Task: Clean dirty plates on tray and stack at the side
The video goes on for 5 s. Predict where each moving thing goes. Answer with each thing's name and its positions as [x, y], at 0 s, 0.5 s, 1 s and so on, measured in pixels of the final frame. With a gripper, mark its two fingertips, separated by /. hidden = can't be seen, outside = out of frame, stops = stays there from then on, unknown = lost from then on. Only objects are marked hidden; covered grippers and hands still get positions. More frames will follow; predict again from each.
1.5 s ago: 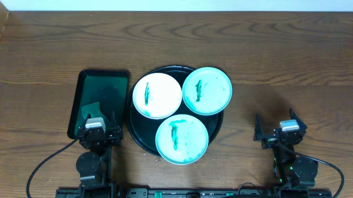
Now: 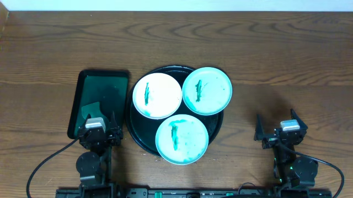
robot's left gripper: [91, 115]/[112, 112] [91, 115]/[112, 112] [91, 115]/[112, 112] [91, 115]/[112, 112] [90, 116]/[111, 112] [86, 117]/[108, 113] [85, 97]/[107, 93] [90, 77]/[112, 73] [97, 82]/[116, 76] [82, 87]/[102, 79] [78, 90]/[99, 83]
robot's right gripper: [258, 114]/[290, 110] [258, 114]/[290, 110] [258, 114]/[290, 110] [259, 113]/[291, 109] [259, 113]/[291, 109] [258, 109]/[290, 104] [253, 76]/[283, 68] [234, 57]/[258, 53] [198, 69]/[213, 69] [174, 100]/[183, 99] [176, 106]/[183, 106]

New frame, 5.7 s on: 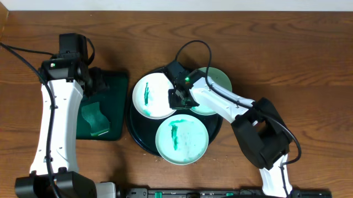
white plate: [157, 96] [153, 105] stops
green sponge: [95, 119] [95, 119] [95, 120] [96, 121] [96, 124] [96, 124] [96, 124] [96, 124] [93, 126] [93, 121] [101, 113]
robot's left gripper: [79, 93]/[99, 85] [81, 104]/[92, 98] [87, 119]/[96, 114] [92, 120]/[95, 118] [94, 116]/[94, 115] [100, 109]/[101, 108] [94, 113]/[107, 106] [90, 124]/[102, 117] [95, 124]/[99, 121] [96, 121]/[97, 120] [106, 106]/[108, 105]
robot's right gripper: [178, 104]/[179, 104] [178, 103]/[178, 103] [177, 103]/[177, 103] [177, 103]/[177, 103] [177, 102]/[177, 102] [176, 100]/[176, 100] stops

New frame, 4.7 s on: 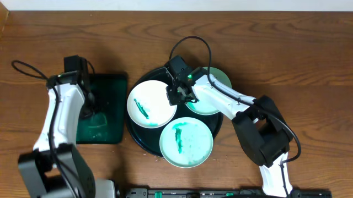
green sponge: [94, 115] [106, 111] [100, 101] [101, 100] [127, 104] [145, 107] [150, 107] [146, 105] [148, 98] [145, 99] [145, 96]
robot's left gripper: [94, 111]/[96, 110] [107, 105]/[108, 104] [100, 93]/[102, 93] [98, 94]/[100, 93] [129, 95]/[130, 95] [145, 101]/[146, 101] [154, 103]/[155, 103] [142, 99]/[143, 99] [145, 90]/[146, 90] [152, 93]/[153, 93] [138, 96]/[139, 95]

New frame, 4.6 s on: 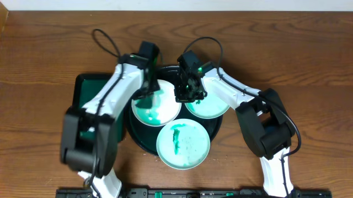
green sponge: [145, 99] [145, 95] [145, 92] [148, 89] [145, 97] [150, 105] [146, 100] [150, 99] [157, 103] [148, 104] [144, 91]
robot's left gripper: [144, 93]/[145, 93] [138, 96]/[139, 95] [139, 88]/[140, 87] [148, 83]/[150, 82] [145, 91]/[146, 90] [150, 102]/[151, 101] [147, 94]/[149, 93] [152, 104]/[153, 103] [155, 99]/[157, 98] [153, 100]/[154, 99] [139, 79]/[140, 78]

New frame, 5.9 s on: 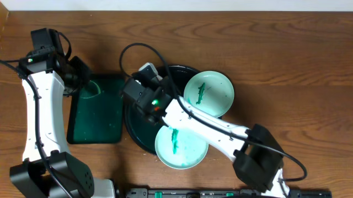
white plate: hidden hidden hidden [221, 62] [254, 90] [259, 91] [257, 92] [256, 92] stops
mint green plate with forked smear: [209, 95] [209, 95] [209, 95] [209, 95] [205, 96] [201, 98] [200, 97] [199, 96] [191, 96] [178, 99] [164, 101]
green sponge: [88, 88] [91, 88] [94, 88] [97, 87] [100, 86] [100, 86] [107, 87] [113, 87] [119, 89] [126, 91] [133, 94]
robot's left gripper: [84, 81]/[85, 79] [83, 80]/[85, 79] [84, 81]/[86, 80] [94, 80]/[95, 79] [98, 78]/[99, 77] [98, 78]/[99, 77] [106, 77]/[108, 76] [115, 79]/[116, 78] [115, 78]/[116, 78] [116, 80]/[117, 79] [136, 87]/[137, 86]
robot's right gripper: [168, 82]/[168, 82] [172, 71]/[172, 71] [170, 80]/[170, 80] [253, 60]/[253, 60] [279, 97]/[279, 97] [282, 95]/[284, 95] [244, 78]/[252, 79] [219, 92]/[225, 90] [220, 83]/[220, 83] [183, 92]/[183, 92] [181, 95]/[181, 95]

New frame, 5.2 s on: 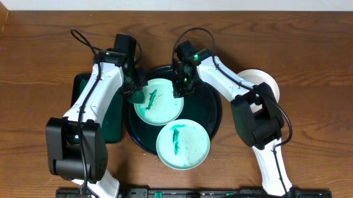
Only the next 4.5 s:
green sponge: [136, 95] [141, 97] [149, 101] [157, 104] [158, 105] [160, 105] [162, 106] [162, 103] [163, 100] [158, 103]
robot's left gripper: [137, 87]/[138, 87] [137, 86]/[139, 85] [149, 97]/[150, 96] [163, 99]/[164, 99] [165, 104]/[166, 103] [139, 109]/[141, 109] [165, 103]/[167, 102] [167, 100]/[168, 99] [163, 94]/[164, 93] [140, 106]/[142, 106]
robot's right gripper: [176, 96]/[182, 95] [181, 100]/[182, 100] stops

